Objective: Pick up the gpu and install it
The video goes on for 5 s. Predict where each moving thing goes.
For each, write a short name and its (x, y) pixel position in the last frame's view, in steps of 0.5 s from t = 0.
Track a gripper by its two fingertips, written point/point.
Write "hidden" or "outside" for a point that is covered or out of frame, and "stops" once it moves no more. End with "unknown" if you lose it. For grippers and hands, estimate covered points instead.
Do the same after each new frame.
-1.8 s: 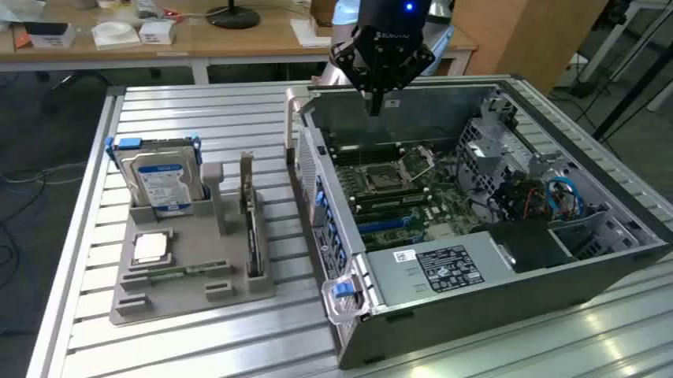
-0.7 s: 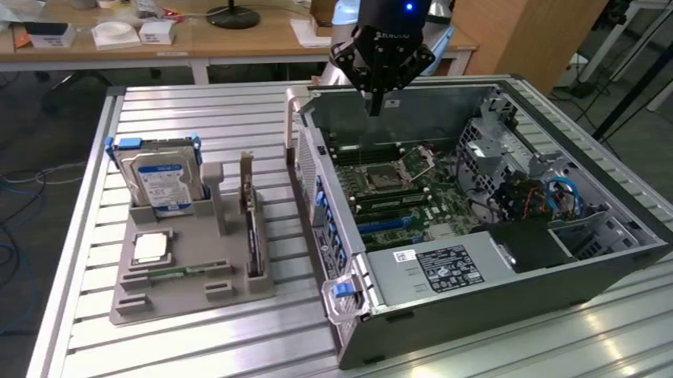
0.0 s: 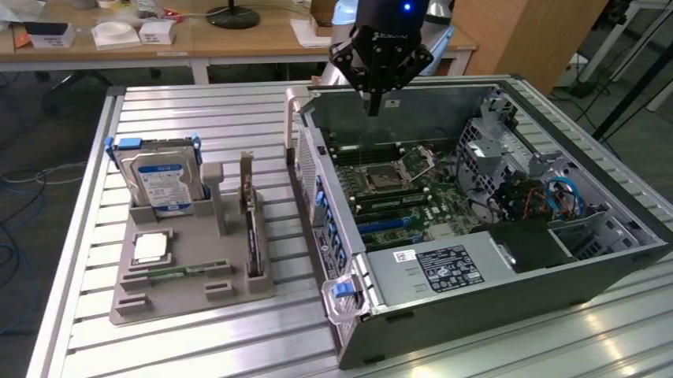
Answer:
gripper: (369, 114)/(369, 114) (367, 114)/(366, 114) (364, 114)/(363, 114) (361, 115)/(360, 115) (358, 115)/(357, 115) (355, 116)/(354, 116) (352, 116)/(351, 116) (349, 116)/(349, 116) (346, 117)/(346, 117) (343, 117)/(343, 117) (341, 117)/(340, 117)

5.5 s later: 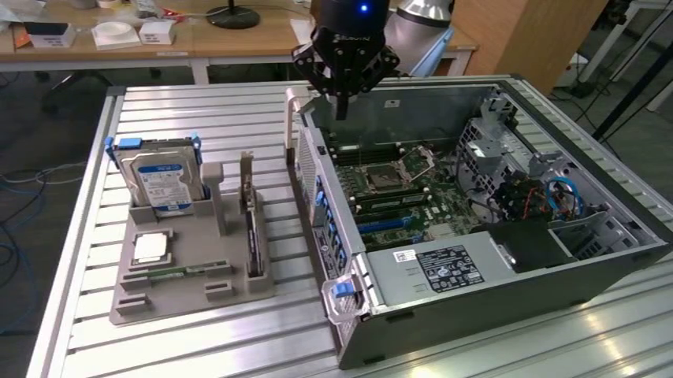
gripper: (338, 118)/(337, 118) (335, 118)/(335, 118) (333, 118)/(332, 118) (329, 119)/(329, 119) (326, 119)/(326, 119) (322, 119)/(321, 119) (317, 120)/(317, 120) (313, 120)/(313, 120) (309, 121)/(308, 121) (305, 121)/(304, 121) (301, 122)/(301, 122)

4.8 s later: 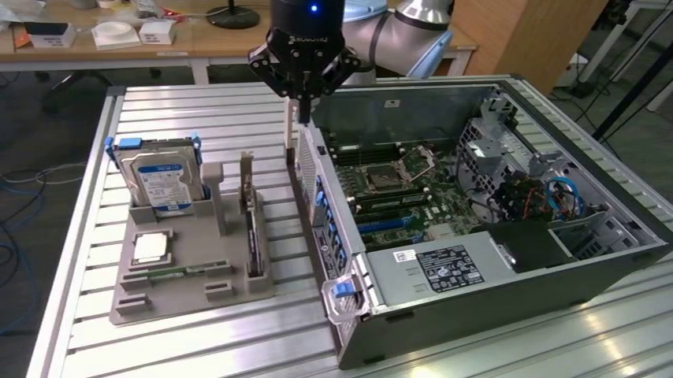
gripper: (302, 121)/(302, 121) (299, 122)/(298, 122) (295, 122)/(295, 122) (292, 122)/(291, 122) (285, 123)/(285, 123) (281, 124)/(280, 124) (277, 124)/(276, 124) (273, 124)/(272, 124) (269, 125)/(268, 125) (265, 125)/(264, 125) (261, 126)/(260, 126)

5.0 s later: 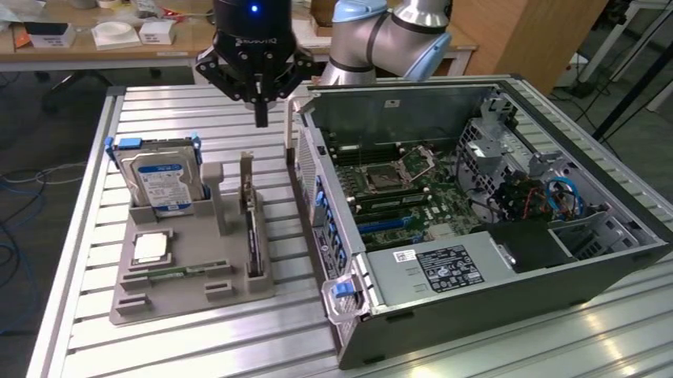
gripper: (261, 126)/(260, 126) (257, 126)/(256, 126) (252, 126)/(252, 126) (248, 127)/(247, 127) (243, 127)/(242, 127) (240, 128)/(239, 128) (239, 128)/(239, 128) (239, 128)/(239, 128) (242, 128)/(236, 128) (250, 127)/(229, 128) (257, 125)/(221, 127)

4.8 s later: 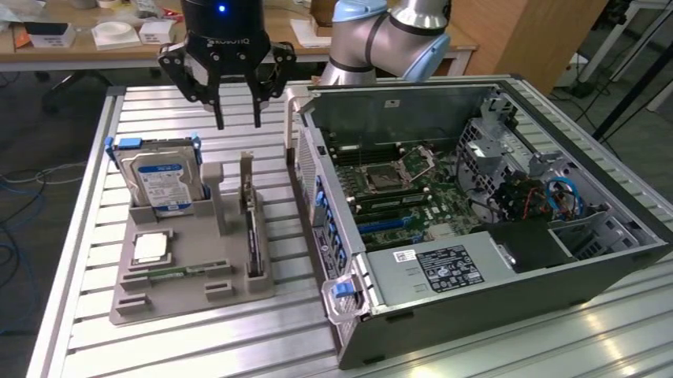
gripper: (254, 126)/(224, 128) (257, 125)/(221, 127) (257, 125)/(221, 127) (257, 127)/(221, 129) (257, 130)/(222, 132) (257, 132)/(222, 134) (257, 134)/(222, 136) (257, 136)/(223, 138) (258, 138)/(223, 140) stops

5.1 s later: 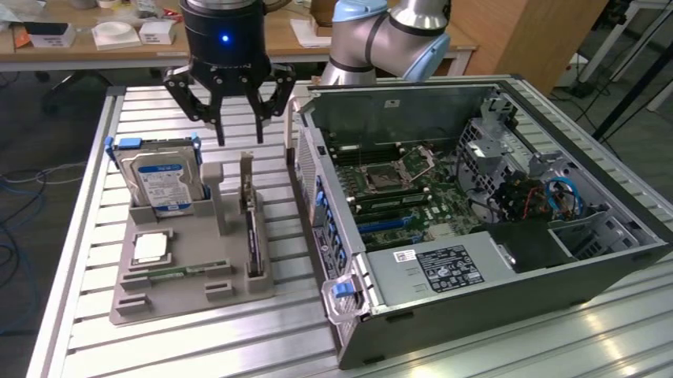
gripper: (258, 142)/(224, 144) (258, 144)/(224, 147) (258, 146)/(224, 149) (259, 148)/(224, 151) (259, 151)/(225, 153) stops

